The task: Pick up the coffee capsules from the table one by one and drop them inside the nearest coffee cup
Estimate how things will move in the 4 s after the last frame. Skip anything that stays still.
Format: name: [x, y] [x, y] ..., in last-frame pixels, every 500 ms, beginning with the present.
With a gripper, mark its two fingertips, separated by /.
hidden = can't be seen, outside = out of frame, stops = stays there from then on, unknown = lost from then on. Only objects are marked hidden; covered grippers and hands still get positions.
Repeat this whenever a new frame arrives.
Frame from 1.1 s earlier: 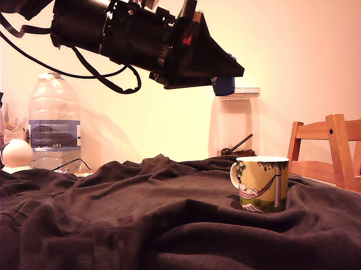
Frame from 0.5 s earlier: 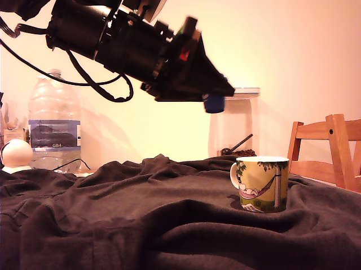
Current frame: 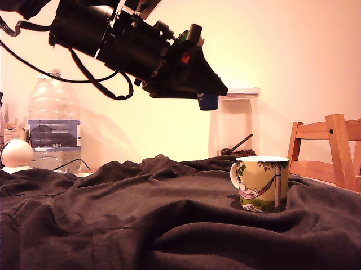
blue coffee capsule: [209, 92] [226, 89] [244, 103] [253, 120] [259, 138] [258, 147] hidden hidden hidden
gripper: [212, 96]/[224, 92] [231, 100]/[244, 96] [246, 105]/[258, 102] [256, 126]/[268, 124] [259, 151]/[272, 149] [260, 153]/[272, 152] [254, 152]/[278, 151] [255, 152]/[276, 151] [262, 94]/[263, 94]

